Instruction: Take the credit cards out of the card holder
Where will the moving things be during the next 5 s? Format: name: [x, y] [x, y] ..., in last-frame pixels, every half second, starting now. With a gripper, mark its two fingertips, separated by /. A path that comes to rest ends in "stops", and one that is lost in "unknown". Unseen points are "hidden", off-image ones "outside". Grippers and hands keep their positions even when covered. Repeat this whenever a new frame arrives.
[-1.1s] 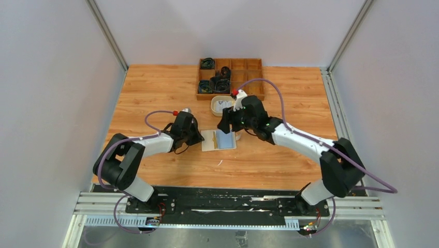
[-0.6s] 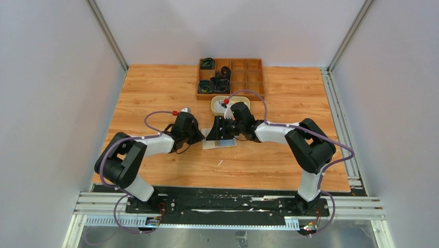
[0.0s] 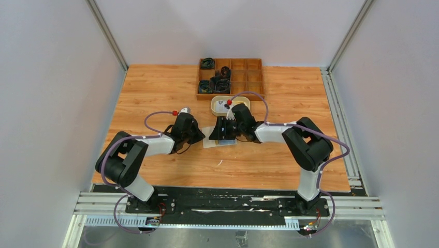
yellow credit card: [217, 137] [217, 137] [216, 136] [215, 136] [224, 124] [232, 111] [239, 100] [239, 103] [238, 106] stops
robot's left gripper: [204, 137]/[204, 137] [204, 137]/[204, 137] [203, 136]/[203, 136] [203, 136]/[203, 136] [204, 136]/[204, 136] [202, 136]/[206, 134] [187, 137]/[204, 133] [181, 123]/[199, 120] [174, 120]/[192, 117] [169, 117]/[188, 114] [165, 110]/[185, 109]
robot's right gripper: [210, 138]/[218, 138] [209, 135]/[216, 135] [210, 133]/[213, 134] [211, 134]/[211, 134] [224, 133]/[224, 133] [236, 107]/[236, 107] [242, 96]/[242, 96] [242, 102]/[242, 102] [243, 105]/[245, 106] [243, 86]/[253, 89] [261, 118]/[277, 119]

